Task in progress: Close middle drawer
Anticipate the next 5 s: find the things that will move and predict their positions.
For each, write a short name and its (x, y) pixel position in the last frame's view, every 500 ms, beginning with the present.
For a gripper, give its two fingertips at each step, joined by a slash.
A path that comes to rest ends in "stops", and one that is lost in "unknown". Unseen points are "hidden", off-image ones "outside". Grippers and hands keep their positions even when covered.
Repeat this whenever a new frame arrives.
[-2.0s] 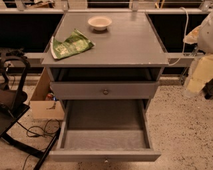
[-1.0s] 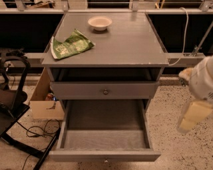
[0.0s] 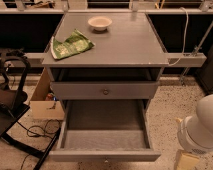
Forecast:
robot gripper: (176, 119)/(178, 169) (170, 130)/(172, 169) (165, 142)/(167, 169) (159, 151)/(161, 169) (152, 158)/(154, 169) (145, 165)/(146, 169) (143, 167)/(144, 169) (141, 169)/(142, 169) (136, 168)/(137, 169) (130, 164)/(130, 168) (128, 162)/(128, 166)

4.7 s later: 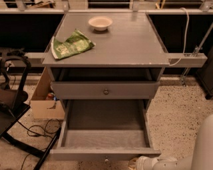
gray wooden drawer: (105, 129) (105, 127) (105, 125) (105, 122) (105, 118) (105, 113) (105, 110) (105, 108) (105, 107) stops
robot gripper: (129, 163)/(129, 166) (128, 162)/(128, 165) (126, 158)/(126, 161) (124, 152)/(124, 156) (121, 146)/(120, 148) (118, 139)/(117, 141) (117, 135)/(116, 137) (114, 128)/(114, 130) (114, 126)/(113, 127) (114, 125)/(113, 127) (114, 123)/(112, 130)

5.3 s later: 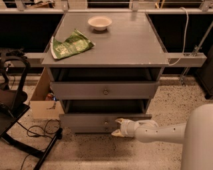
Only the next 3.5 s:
gray wooden drawer: (105, 105) (105, 101) stops
robot gripper: (115, 120)/(111, 134) (120, 112)/(112, 140) (118, 114)/(112, 134) (114, 117)/(112, 124) (113, 115)/(112, 118) (112, 114)/(112, 116) (113, 117)/(112, 119) (117, 133)/(116, 135)

